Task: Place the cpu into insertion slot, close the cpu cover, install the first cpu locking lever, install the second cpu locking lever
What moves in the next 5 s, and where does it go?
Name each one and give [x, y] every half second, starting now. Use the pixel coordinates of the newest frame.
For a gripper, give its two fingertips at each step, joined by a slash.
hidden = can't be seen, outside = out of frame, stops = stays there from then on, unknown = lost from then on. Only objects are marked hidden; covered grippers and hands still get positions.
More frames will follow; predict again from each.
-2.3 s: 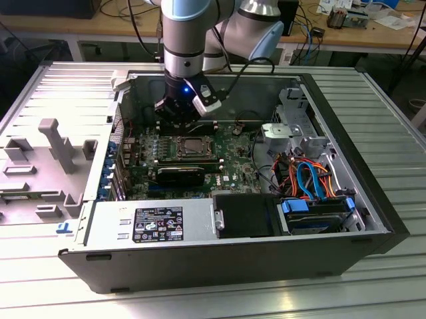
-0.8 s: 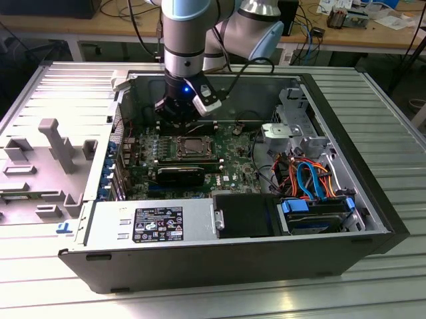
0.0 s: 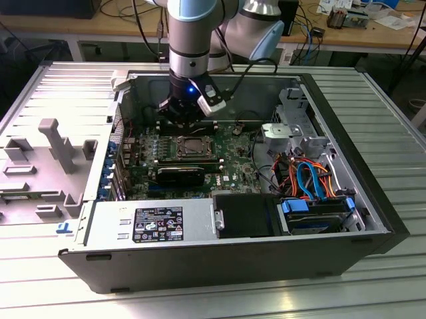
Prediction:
gripper: [185, 133]/[185, 133] [188, 133]/[188, 133] [190, 133]/[190, 133] [192, 133]/[192, 134] [194, 134]/[194, 134] [197, 134]/[196, 134] [202, 136]/[201, 136] [202, 138]/[201, 138] [203, 138]/[203, 138] [203, 138]/[203, 138] [204, 133]/[203, 133]

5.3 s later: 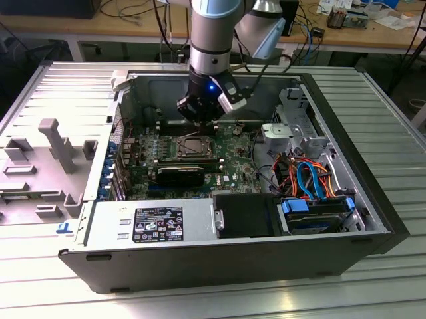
gripper: [201, 132]/[201, 132] [194, 131]/[194, 131] [188, 130]/[187, 130] [186, 129]/[186, 129] [186, 129]/[186, 129] [186, 130]/[186, 130] [187, 131]/[187, 131] [188, 132]/[188, 132] stops

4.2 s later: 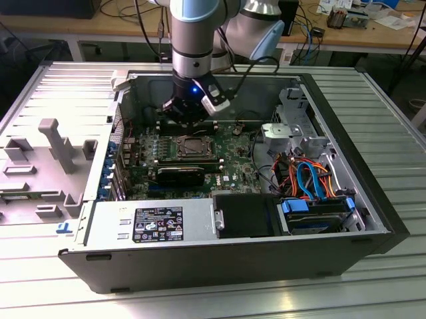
gripper: [189, 133]/[189, 133] [190, 133]/[189, 133] [191, 132]/[191, 132] [193, 132]/[193, 132] [194, 133]/[193, 133] [194, 133]/[194, 133] [196, 134]/[196, 134] [198, 134]/[198, 134] [200, 135]/[200, 135] [202, 136]/[202, 136] [203, 136]/[203, 136]

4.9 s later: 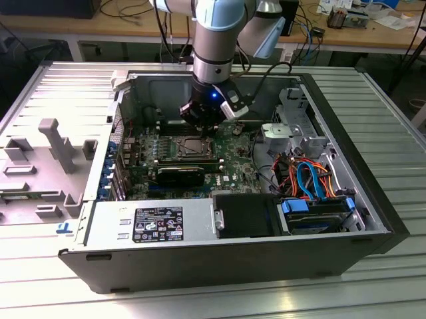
gripper: [203, 136]/[203, 136] [203, 135]/[203, 135] [204, 132]/[203, 132] [204, 128]/[204, 128] [204, 128]/[204, 128] [204, 130]/[204, 130] [205, 133]/[204, 133] [205, 135]/[205, 135] [205, 136]/[205, 136] [206, 134]/[205, 134] [206, 132]/[206, 132]

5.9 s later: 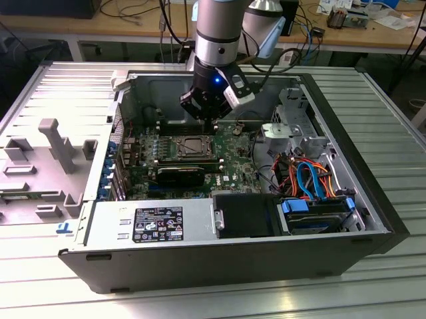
gripper: [206, 130]/[206, 130] [206, 130]/[206, 130] [206, 130]/[206, 130] [206, 130]/[206, 130] [207, 135]/[206, 135] [210, 141]/[210, 141] [210, 145]/[210, 145] [209, 148]/[208, 148] [206, 151]/[206, 151] [204, 152]/[203, 152] [200, 154]/[199, 154]

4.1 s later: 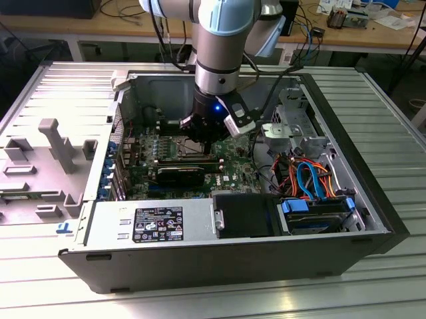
gripper: [206, 151]/[206, 151] [203, 152]/[203, 152] [199, 154]/[199, 155] [198, 156]/[198, 156] [198, 156]/[198, 156] [198, 155]/[198, 155] [197, 155]/[197, 155] [191, 155]/[191, 155] [185, 156]/[185, 156] [180, 157]/[179, 157] [175, 158]/[175, 158]

